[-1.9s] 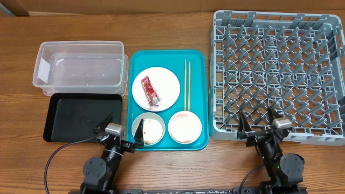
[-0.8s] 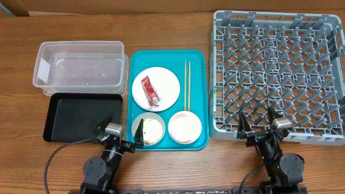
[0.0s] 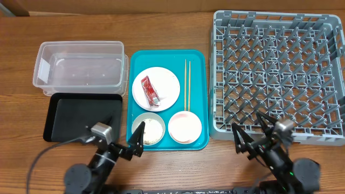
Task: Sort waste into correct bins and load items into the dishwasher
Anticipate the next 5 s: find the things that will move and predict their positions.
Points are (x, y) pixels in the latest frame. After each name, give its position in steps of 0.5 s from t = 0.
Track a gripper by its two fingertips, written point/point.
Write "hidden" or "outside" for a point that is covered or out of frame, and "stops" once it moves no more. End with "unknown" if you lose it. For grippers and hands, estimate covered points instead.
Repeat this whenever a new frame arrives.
white cup: (185, 127) (185, 127) (185, 127) (185, 127) (186, 100) (196, 106) (196, 106) (195, 106) (210, 106) (227, 107) (228, 113)
robot's left gripper: (114, 112)/(142, 121) (138, 93)/(164, 98) (168, 119)/(190, 123) (175, 128)/(175, 128) (175, 100)/(175, 100) (188, 103)/(188, 103) (188, 105)/(188, 105) (188, 103)/(188, 103) (180, 104)/(190, 104) (160, 104)/(179, 104) (154, 106)/(175, 107)
robot's right gripper: (233, 123)/(257, 112) (243, 114)/(268, 107) (239, 111)/(263, 108) (238, 114)/(261, 112) (230, 113)/(250, 108) (201, 119)/(208, 103) (194, 118)/(200, 100) (195, 120)/(202, 102) (198, 118)/(205, 107) (237, 111)/(256, 115) (221, 117)/(248, 125)

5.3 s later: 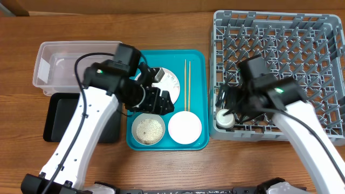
crumpled white napkin: (166, 86) (166, 86) hidden (164, 64) (120, 66) (85, 75) (85, 75) hidden (85, 75) stops
red wrapper: hidden hidden hidden (154, 91) (154, 91) (154, 92) (144, 89) (113, 61) hidden (109, 68) (109, 68)
grey bowl: (148, 129) (148, 129) (148, 129) (148, 129) (148, 129) (148, 129) (148, 129) (148, 129) (148, 129) (148, 129) (142, 132)
white rice: (149, 131) (149, 131) (149, 131) (149, 131) (149, 131) (149, 131) (149, 131) (149, 131) (149, 131) (149, 131) (143, 134)
robot's left gripper: (154, 107)/(174, 108) (155, 95)/(178, 93) (155, 96)/(171, 96) (158, 74)/(158, 74) (102, 69)/(119, 60) (148, 88)/(166, 84) (148, 96)/(149, 96) (99, 64)/(119, 54) (135, 87)/(153, 85) (157, 118)/(166, 116) (158, 128)/(158, 128)
robot's right gripper: (218, 101)/(245, 109) (229, 92)/(256, 99) (224, 97)/(251, 104) (224, 98)/(251, 106) (224, 98)/(251, 106) (224, 99)/(251, 107) (225, 101)/(253, 108) (225, 101)/(253, 108) (226, 102)/(253, 110) (227, 105)/(254, 112) (227, 105)/(254, 113)

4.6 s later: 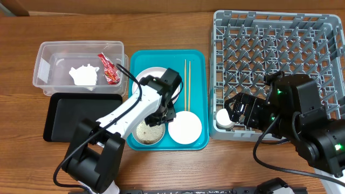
grey bowl: (148, 129) (141, 133) (120, 109) (110, 107) (101, 104) (97, 102) (102, 101) (110, 102) (122, 109) (143, 123) (148, 125)
white rice: (149, 131) (142, 135) (120, 112) (108, 117) (95, 123) (91, 125) (91, 125) (91, 125) (90, 124) (87, 121) (87, 121)
robot's left gripper: (157, 122)/(165, 119) (156, 130)/(156, 130) (132, 100)/(132, 100) (106, 98)/(106, 98) (93, 95)/(93, 95) (92, 93)/(92, 93) (97, 92)/(97, 92) (101, 94)/(101, 94) (129, 105)/(129, 105) (157, 123)/(161, 122) (144, 110)/(157, 109)

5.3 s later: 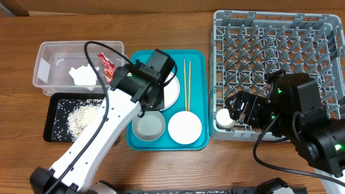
robot's left gripper: (141, 102)/(152, 101) (91, 110)/(129, 104) (82, 103)/(119, 97) (101, 106)/(131, 110) (110, 113)/(137, 117) stops
robot's right gripper: (227, 102)/(255, 110) (227, 100)/(255, 108) (227, 100)/(255, 108) (227, 100)/(255, 108) (227, 100)/(255, 108) (227, 100)/(255, 108) (213, 108)/(237, 112) (184, 137)/(202, 145) (184, 137)/(194, 143) (186, 140)/(193, 144) (186, 130)/(197, 131)

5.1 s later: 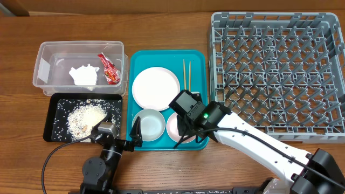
pale pink bowl: (183, 127) (183, 127) (183, 125) (193, 109) (228, 65) (257, 70) (287, 74) (275, 73) (281, 71) (282, 73) (282, 75)
robot's right gripper: (183, 126)/(195, 124) (192, 116)/(201, 108) (193, 123)/(196, 120) (201, 104)/(201, 104) (264, 73)/(264, 73) (306, 86)/(306, 86) (291, 80)/(291, 80) (281, 82)/(281, 82) (287, 75)/(288, 75) (290, 73)/(290, 73) (293, 78)/(293, 78)

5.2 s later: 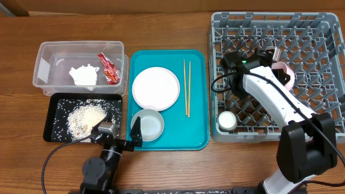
pale pink bowl: (282, 76) (286, 77) (283, 75) (280, 73) (283, 74) (284, 75) (285, 72) (280, 74) (267, 79) (256, 83) (254, 84)
robot's right gripper: (290, 79)/(290, 79) (292, 78)/(292, 78) (291, 77)/(291, 77) (287, 76)/(287, 76) (292, 79)/(292, 79) (293, 75)/(293, 75) (292, 67)/(292, 67) (287, 71)/(287, 71) (267, 80)/(275, 72) (207, 79)/(223, 75) (156, 118)/(169, 117)

